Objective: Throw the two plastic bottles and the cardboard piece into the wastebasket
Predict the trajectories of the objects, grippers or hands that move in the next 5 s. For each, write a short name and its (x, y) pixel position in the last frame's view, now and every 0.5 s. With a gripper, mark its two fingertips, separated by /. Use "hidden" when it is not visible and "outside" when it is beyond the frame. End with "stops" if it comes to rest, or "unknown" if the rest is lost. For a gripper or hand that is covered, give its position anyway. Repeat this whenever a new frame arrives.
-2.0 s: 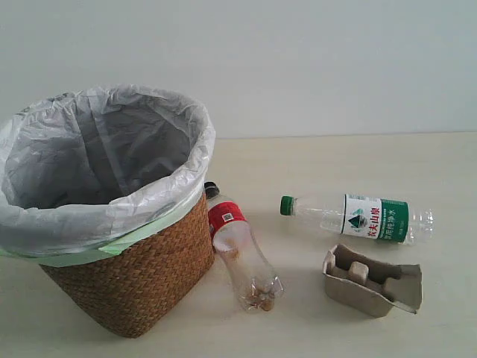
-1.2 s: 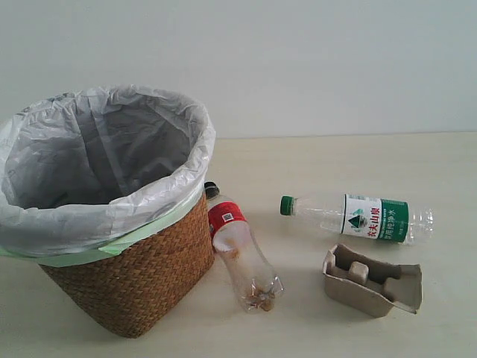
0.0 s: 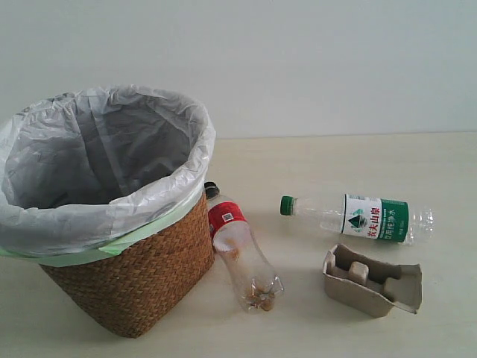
brown cardboard tray piece: (372, 281) (372, 281) (372, 281) (372, 281) (372, 282) (376, 264) (386, 209) (412, 179) (451, 184) (345, 212) (302, 238)
robot's right gripper: outside (462, 178)/(462, 178) (407, 241)/(409, 240) (369, 268)/(400, 235) (351, 290)/(373, 251) (352, 314)/(368, 285) (330, 200)/(350, 191) (400, 203)/(423, 196) (475, 205)/outside (172, 13)/(229, 40) (261, 54)/(320, 49)

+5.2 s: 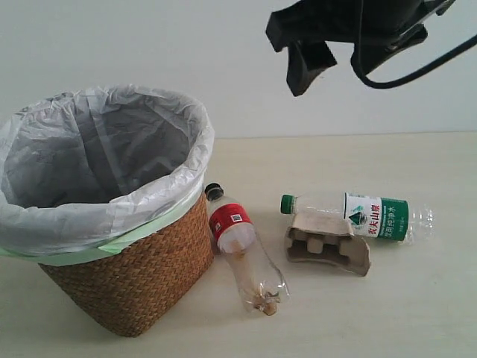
brown cardboard tray piece: (327, 243) (327, 243) (327, 243) (326, 242) (326, 242) (334, 234) (364, 223) (420, 220) (255, 203) (91, 186) hidden
robot's right gripper: (297, 87)/(353, 71) (350, 181)/(392, 147) (327, 246)/(356, 210) (315, 252)/(336, 214) (315, 271)/(335, 237) (332, 270)/(344, 253) (342, 247)/(362, 234) (417, 241)/(442, 231) (380, 158)/(406, 155) (181, 19)/(246, 27) (271, 56)/(313, 43)

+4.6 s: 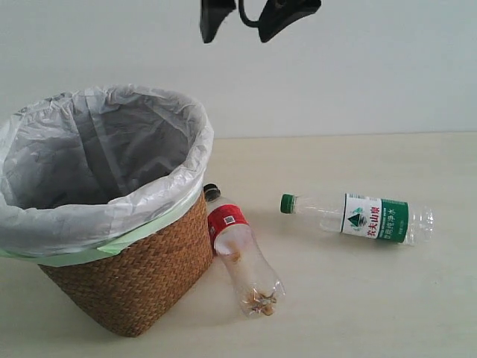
green-label water bottle: (359, 217) (359, 217) (359, 217) (359, 217) (358, 219) (357, 223) (359, 221) (377, 198) (431, 191) (466, 185) (396, 166)
robot's right gripper: (208, 32)/(259, 33) (297, 73)/(338, 59) (408, 139)/(442, 120) (390, 200)/(422, 172) (374, 220)/(402, 190) (340, 241)/(363, 210) (345, 241)/(371, 220) (345, 212)/(387, 205) (389, 207)/(434, 199) (470, 207)/outside (433, 222)/outside

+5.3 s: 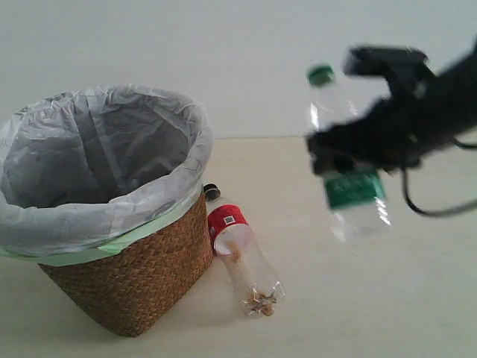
green-label water bottle: (347, 155) (89, 199) (92, 208) (114, 216) (116, 216) (116, 216) (113, 217) stops
red-label cola bottle: (242, 253) (242, 253) (242, 253) (242, 253) (243, 253) (244, 253) (257, 232) (334, 204) (441, 181) (315, 122) (102, 70)
robot's right gripper: (305, 154)/(346, 153) outside (281, 106)/(333, 92) (262, 208)/(304, 191) (243, 247)/(278, 229) (227, 282)/(262, 264) (241, 278)/(264, 266) (295, 222)/(323, 212) (429, 207)/(465, 203) (376, 207)/(410, 208) (153, 9)/(208, 23)

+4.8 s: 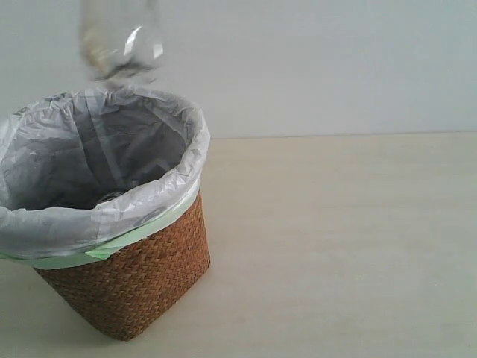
red-label cola bottle: (119, 19) (66, 172) (56, 204) stops
robot's right gripper: outside (262, 68)/(271, 67) (310, 139)/(317, 137) (394, 230)/(400, 228) (417, 215)/(423, 213) outside outside outside stops

